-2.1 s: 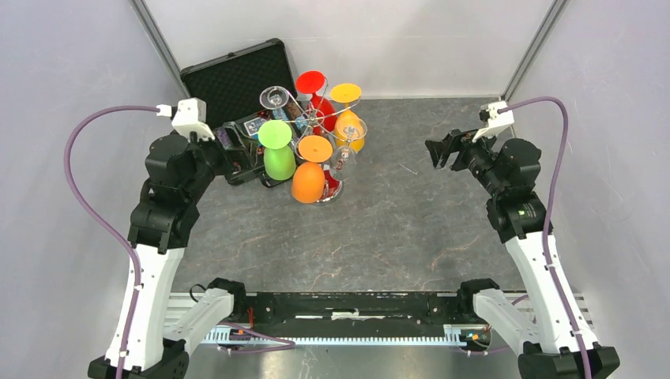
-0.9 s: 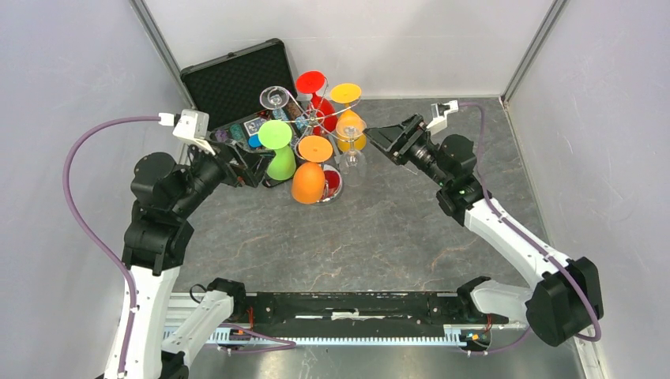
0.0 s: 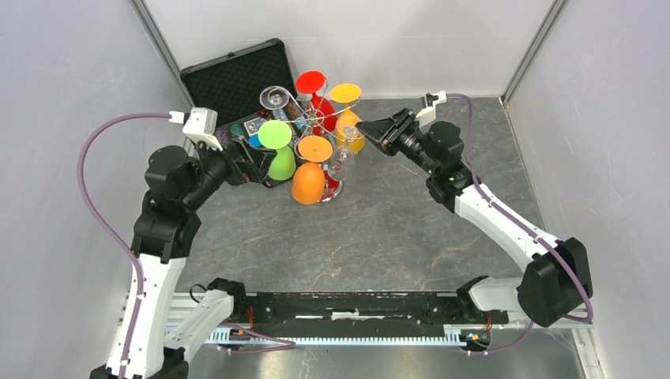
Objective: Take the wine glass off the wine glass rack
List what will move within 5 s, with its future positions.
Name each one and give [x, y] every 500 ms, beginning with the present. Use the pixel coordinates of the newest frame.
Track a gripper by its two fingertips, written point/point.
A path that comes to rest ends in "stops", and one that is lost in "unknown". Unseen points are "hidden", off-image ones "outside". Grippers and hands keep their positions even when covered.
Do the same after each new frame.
clear wine glass: [343, 155] [349, 148] [349, 148] [341, 150] [336, 144] [354, 133] [372, 141] [386, 154] [392, 161] stops
robot's left gripper: [245, 147]/[274, 150] [246, 148]/[275, 151] [245, 148]/[274, 151] [242, 148]/[272, 150] [241, 148]/[271, 150] [243, 149]/[272, 153] [269, 145]/[291, 160] [358, 152]/[366, 183] [397, 154]/[398, 180] [404, 169]/[404, 172] [405, 171]/[405, 172]
robot's right gripper: [358, 124]/[360, 127] [356, 123]/[356, 123] [359, 126]/[359, 126] [346, 130]/[346, 130] [339, 119]/[339, 119] [360, 110]/[360, 110] [381, 125]/[381, 125] [404, 142]/[404, 142] [407, 153]/[407, 153] [402, 156]/[402, 156] [401, 146]/[401, 156]

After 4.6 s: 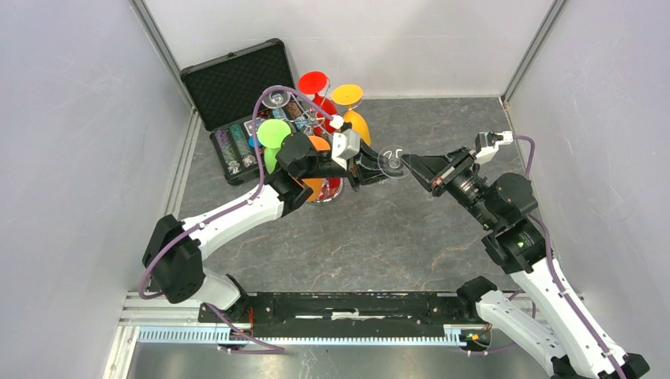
clear wine glass: [389, 164] [387, 158] [380, 150] [377, 142] [378, 138] [380, 140] [383, 141] [385, 135] [400, 116] [435, 118] hidden
robot's left gripper: [404, 171]/[404, 172] [404, 167]/[404, 167] [384, 126]/[384, 126] [361, 102]/[361, 102] [362, 101]/[362, 100] [367, 104]/[367, 104] [368, 106]/[368, 106] [368, 113]/[370, 113] [374, 121]/[379, 127] [339, 134]/[353, 154] [312, 153]/[333, 171]
robot's right gripper: [401, 156]/[401, 156] [402, 146]/[403, 155] [444, 161]/[451, 159] [418, 179]/[422, 172] [407, 177]/[405, 170] [403, 167]/[401, 162] [402, 159]/[402, 158] [404, 153]/[404, 153] [411, 140]/[411, 140] [444, 133]/[444, 133] [457, 146]/[457, 146]

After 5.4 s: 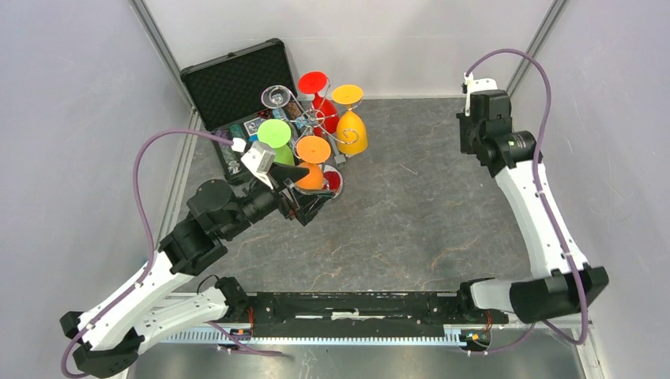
clear wine glass: hidden [491, 136] [484, 146] stops
robot's left gripper: [310, 171]/[333, 191] [300, 171]/[324, 192] [302, 170]/[327, 191] [301, 169]/[326, 190] [297, 166]/[324, 185] [287, 164]/[314, 176] [286, 151]/[314, 153] [276, 150]/[304, 157] [271, 153]/[299, 162] stops
robot's right gripper: [473, 139]/[473, 139] [487, 134]/[487, 134] [480, 141]/[480, 141] [475, 141]/[479, 141] [475, 128]/[486, 128] [464, 118]/[484, 119] [416, 158]/[428, 157] [370, 174]/[372, 171] [330, 157]/[333, 166] [324, 147]/[326, 153] [323, 146]/[323, 148]

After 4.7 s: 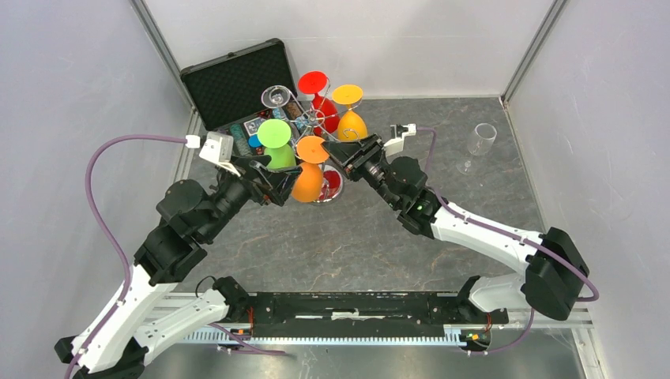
orange wine glass: [309, 171] [311, 165] [307, 161] [298, 161] [292, 159] [296, 153] [308, 157] [321, 160] [341, 165] [374, 162] [388, 160]
robot's left gripper: [273, 157]/[301, 166] [270, 157]/[297, 167] [269, 159]/[296, 168] [268, 159]/[295, 168] [264, 161]/[292, 169] [263, 161]/[291, 169] [265, 162]/[293, 170] [271, 163]/[298, 171] [283, 167]/[308, 175] [333, 171]/[345, 177] [361, 168]/[362, 171]
robot's right gripper: [324, 143]/[326, 148] [325, 143]/[325, 143] [322, 135]/[322, 135] [308, 143]/[308, 143] [301, 136]/[301, 136] [307, 133]/[307, 133] [322, 132]/[322, 132] [332, 132]/[332, 132] [359, 147]/[359, 147] [416, 150]/[416, 150] [431, 151]/[431, 151]

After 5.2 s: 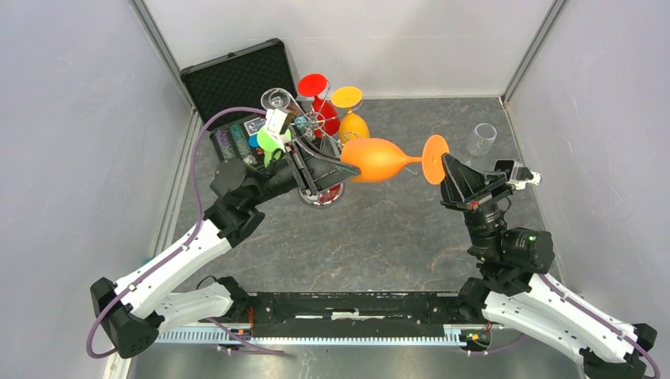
orange wine glass: [389, 160] [383, 165] [380, 138] [416, 121] [410, 166] [396, 203] [386, 205] [393, 228] [388, 227] [381, 227] [380, 226]
robot's left gripper: [361, 167]/[360, 170] [353, 175]/[353, 175] [358, 150]/[358, 150] [422, 122]/[422, 122] [414, 168]/[414, 168] [393, 215]/[393, 215] [377, 226]/[377, 226] [373, 240]/[373, 240] [368, 240]/[368, 240] [364, 242]/[364, 242] [375, 223]/[352, 250]
robot's right gripper: [438, 152]/[438, 152] [438, 153]/[438, 153] [430, 159]/[428, 168] [452, 180]/[469, 190] [464, 190]/[485, 199] [465, 181]/[488, 188] [480, 170]/[506, 176] [394, 196]/[419, 185] [381, 211]/[398, 198] [380, 211]/[382, 210] [384, 206]/[384, 206]

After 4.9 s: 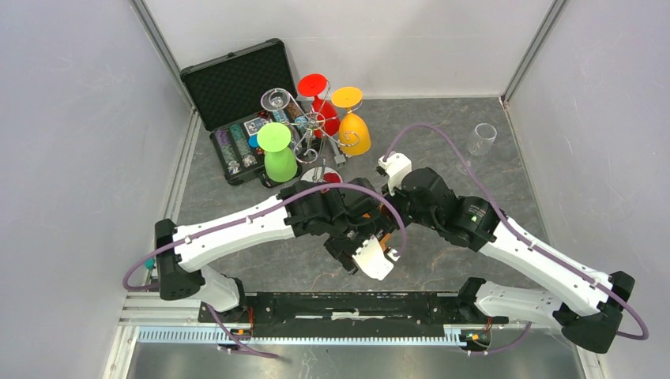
orange wine glass: [379, 227] [393, 212] [427, 172] [442, 151] stops
robot's left gripper: [376, 224]/[353, 250] [377, 203]/[361, 234] [355, 160]/[373, 194] [322, 164]/[354, 185] [318, 177]/[350, 197] [294, 183]/[329, 194] [279, 165]/[314, 174] [258, 107]/[291, 101] [243, 136]/[268, 126] [261, 139]/[268, 134] [267, 140]/[269, 137]
robot's right gripper: [383, 208]/[383, 208] [407, 193]/[407, 193] [447, 159]/[447, 159] [466, 143]/[466, 143] [465, 139]/[465, 139] [457, 120]/[478, 126] [450, 141]/[471, 146] [445, 151]/[466, 154] [433, 163]/[451, 164] [431, 162]/[447, 163] [429, 165]/[445, 167]

